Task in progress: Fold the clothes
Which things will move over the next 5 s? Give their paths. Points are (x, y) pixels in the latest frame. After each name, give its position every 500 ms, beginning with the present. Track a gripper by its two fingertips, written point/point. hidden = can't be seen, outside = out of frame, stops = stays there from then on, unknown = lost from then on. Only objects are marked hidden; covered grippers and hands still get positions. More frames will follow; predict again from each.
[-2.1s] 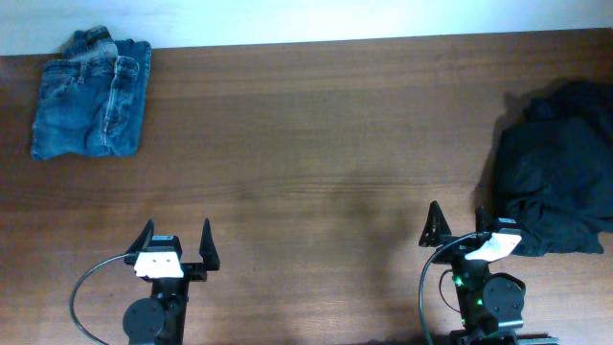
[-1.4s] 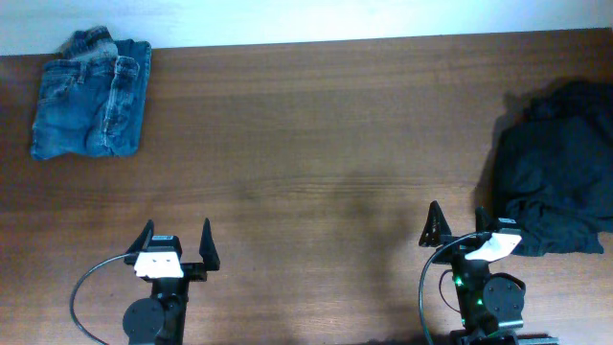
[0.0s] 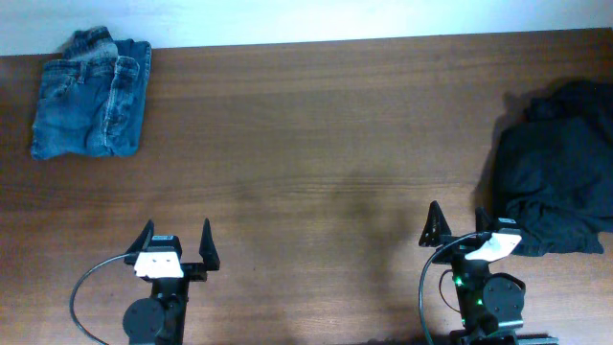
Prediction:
black trousers: (557, 186) (557, 186) (557, 186) (557, 186) (557, 186) (557, 186) (557, 186) (557, 186) (554, 184) (535, 176) (496, 170)
robot's right gripper: (434, 203)/(477, 208) (434, 203)/(477, 208) (434, 203)/(476, 208) (411, 215)/(444, 194) (452, 180)/(499, 187) (584, 142)/outside outside (597, 195)/outside (596, 205)/(596, 206) (558, 158)/(558, 159) (453, 125)/(453, 126)

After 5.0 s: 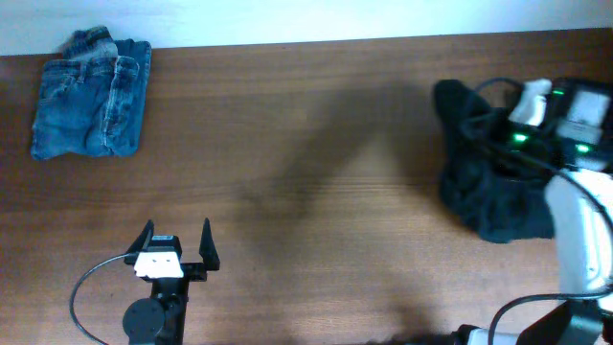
black trousers: (502, 171) (431, 170) (403, 175) (387, 177) (380, 178) (380, 178) (380, 178) (379, 178) (373, 179) (361, 180) (351, 182)
robot's right gripper: (462, 125)/(463, 126) (372, 138)/(373, 139) (301, 159)/(320, 158) (320, 112)/(364, 107) (407, 127)/(453, 141) (379, 165)/(418, 181) (370, 165)/(402, 179) (373, 172)/(374, 172) (314, 158)/(314, 158) (241, 169)/(241, 169) (217, 187)/(219, 187)

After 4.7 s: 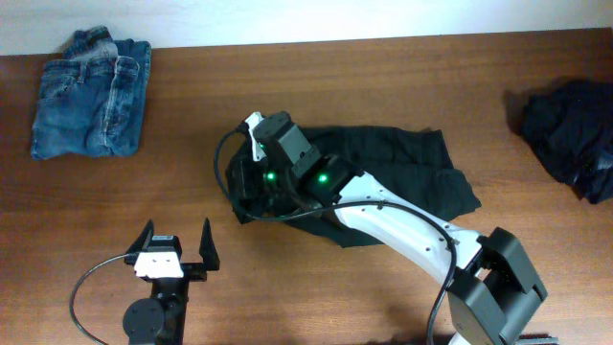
black trousers: (356, 181) (347, 183) (337, 185) (330, 186) (330, 186) (330, 186) (330, 186) (329, 185) (326, 186) stops
robot's right gripper: (229, 173)/(229, 173) (205, 187)/(216, 184) (160, 198)/(192, 180) (175, 190)/(206, 172) (313, 146)/(349, 157) (334, 158)/(364, 165) (329, 169)/(342, 171) (320, 165)/(320, 165) (236, 168)/(237, 168) (197, 181)/(200, 180) (172, 191)/(192, 185)

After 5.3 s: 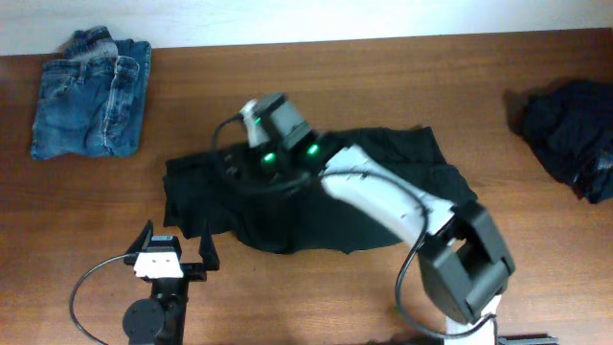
black trousers: (323, 189) (323, 189) (323, 189) (323, 189) (323, 189) (323, 189) (323, 189) (321, 188) (302, 190) (293, 191) (292, 191)
robot's left gripper: (148, 223)/(200, 219) (148, 223)/(200, 219) (135, 218)/(191, 212) (181, 208)/(231, 222) (171, 185)/(216, 190) (169, 216)/(210, 212) (177, 209)/(216, 205) (200, 210)/(200, 210) (158, 209)/(161, 208) (99, 214)/(149, 201) (150, 187)/(193, 175)
robot's right gripper: (222, 165)/(244, 163) (366, 123)/(403, 141) (377, 144)/(411, 163) stops

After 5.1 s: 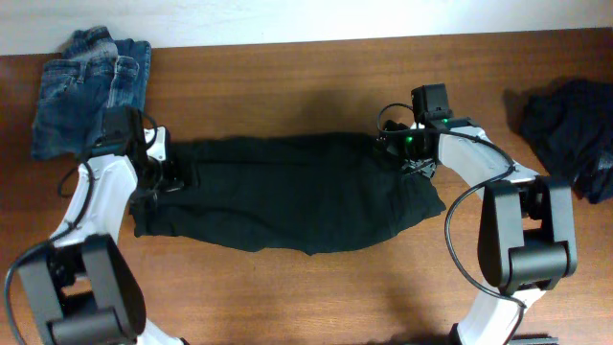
black trousers: (292, 191) (278, 193) (264, 196) (264, 196) (264, 196) (275, 192) (293, 186) (312, 180) (319, 177) stops
robot's left gripper: (153, 188)/(195, 177) (119, 202)/(163, 190) (117, 202)/(162, 190) (120, 201)/(164, 188) (123, 200)/(166, 187) (126, 200)/(164, 189) (145, 193)/(163, 187) (177, 172)/(193, 168) (185, 165)/(208, 163) (162, 165)/(198, 160) (129, 162)/(174, 153)
robot's right gripper: (378, 144)/(412, 163) (378, 145)/(412, 164) (356, 150)/(372, 156) (348, 183)/(351, 184) (369, 188)/(371, 189) (368, 196)/(368, 196) (396, 190)/(396, 190) (419, 185)/(420, 185) (434, 180)/(434, 180) (438, 176)/(444, 179) (442, 165)/(483, 182)

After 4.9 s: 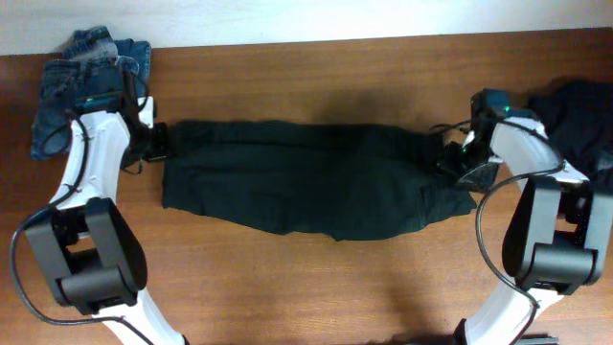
black trousers: (320, 177) (320, 177) (320, 177) (320, 177) (322, 177) (317, 177) (293, 178) (295, 178) (308, 182) (324, 185) (342, 188)
robot's left gripper: (133, 161)/(177, 152) (141, 175)/(184, 168) (138, 173)/(178, 164) (155, 178)/(191, 168) (170, 173)/(193, 166) (185, 170)/(187, 170) (153, 175)/(156, 174) (156, 153)/(159, 152) (202, 154)/(206, 155) (238, 165)/(242, 166) (235, 161)/(239, 161)
robot's right gripper: (439, 176)/(468, 188) (448, 153)/(492, 169) (445, 148)/(489, 163) (470, 129)/(521, 147) (477, 148)/(531, 167) (475, 152)/(530, 171) (475, 153)/(530, 171) (475, 152)/(529, 170) (474, 152)/(529, 170) (473, 150)/(527, 169) (454, 144)/(502, 162)

